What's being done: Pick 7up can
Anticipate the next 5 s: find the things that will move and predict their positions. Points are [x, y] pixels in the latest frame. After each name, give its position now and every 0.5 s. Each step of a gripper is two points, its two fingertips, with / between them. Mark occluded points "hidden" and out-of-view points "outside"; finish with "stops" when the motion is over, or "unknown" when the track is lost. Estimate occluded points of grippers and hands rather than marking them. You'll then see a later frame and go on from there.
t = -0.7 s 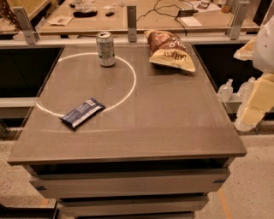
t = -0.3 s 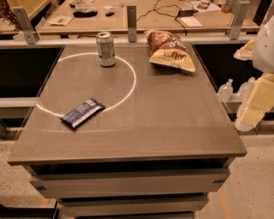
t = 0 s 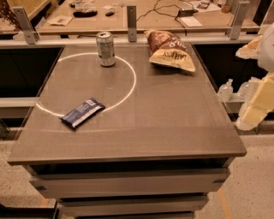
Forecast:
robot gripper: [241, 126]/[238, 54] [246, 124]/[245, 51] [244, 121]/[245, 51] [238, 115]/[240, 51] [226, 104]/[234, 50] [217, 102]/[229, 51] [209, 99]/[224, 52] [194, 92]/[216, 52] [178, 86]/[209, 52] [164, 80]/[198, 51] [152, 76]/[181, 46]

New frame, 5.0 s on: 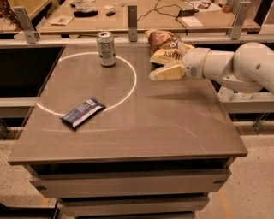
silver 7up can: [106, 49] [106, 49] [106, 49] [106, 49] [106, 49] [106, 49] [106, 49] [106, 49] [103, 49] [99, 48] [103, 41]
robot gripper: [152, 76]/[181, 46] [142, 69]/[169, 38] [134, 65]/[160, 35] [127, 64]/[152, 35] [120, 62]/[145, 35] [109, 60]/[134, 35] [104, 58]/[128, 35] [96, 54]/[117, 35] [91, 48]/[105, 34] [88, 42]/[96, 33] [91, 35]/[100, 25]

